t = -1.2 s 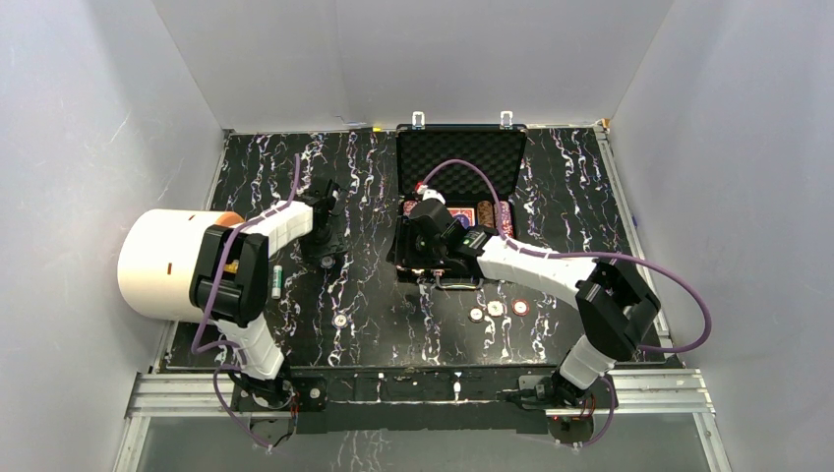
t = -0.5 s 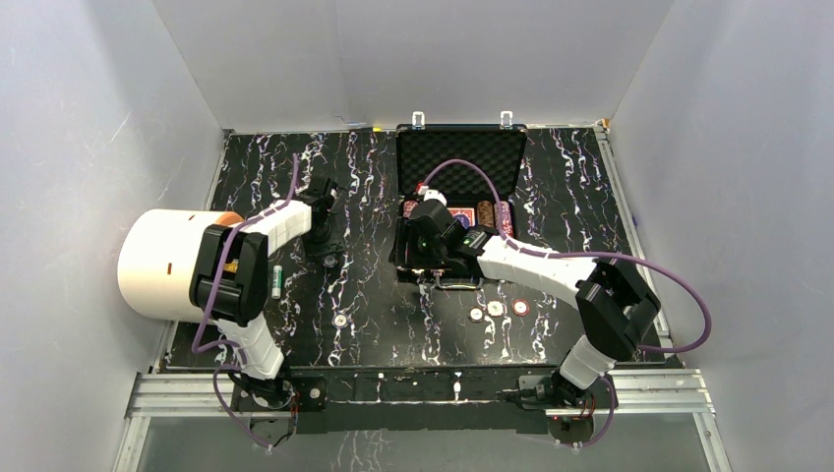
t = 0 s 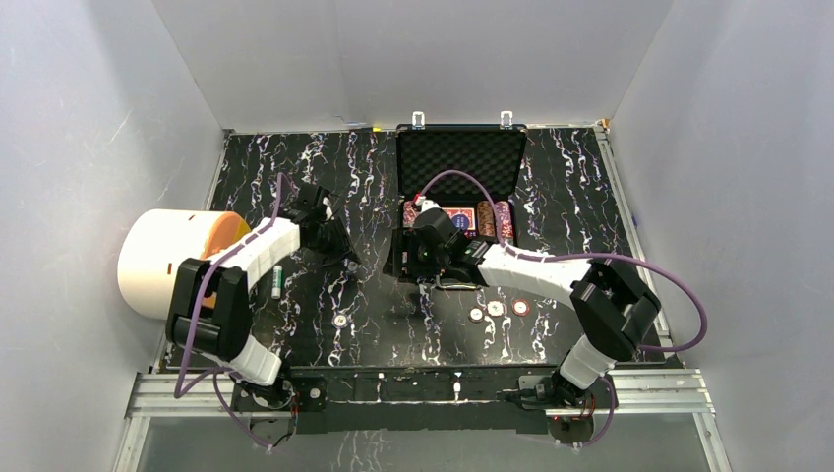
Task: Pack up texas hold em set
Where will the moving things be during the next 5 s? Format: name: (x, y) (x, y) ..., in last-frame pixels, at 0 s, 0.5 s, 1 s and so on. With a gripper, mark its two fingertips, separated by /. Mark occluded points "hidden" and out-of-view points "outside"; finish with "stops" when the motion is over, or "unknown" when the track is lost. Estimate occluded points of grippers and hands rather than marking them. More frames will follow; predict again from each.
clear round dealer button: (349, 262) (368, 267) (375, 269) (383, 276) hidden hidden hidden hidden hidden hidden hidden
robot's left gripper: (350, 267)/(359, 262) (368, 270)/(375, 263) (371, 272)/(378, 263) (371, 272)/(380, 259) (342, 231)/(365, 215) (331, 239)/(357, 230) (329, 244)/(356, 236) (329, 245)/(356, 237) (326, 260)/(353, 249) (326, 275)/(353, 263) (326, 275)/(353, 263)
robot's right gripper: (384, 269)/(409, 268) (371, 266)/(389, 267) (371, 264)/(380, 266) (377, 265)/(377, 265) (413, 248)/(413, 248) (428, 252)/(428, 252) (431, 256)/(433, 250) (428, 244)/(431, 238) (424, 254)/(427, 248) (426, 252)/(426, 252) (423, 248)/(427, 242)

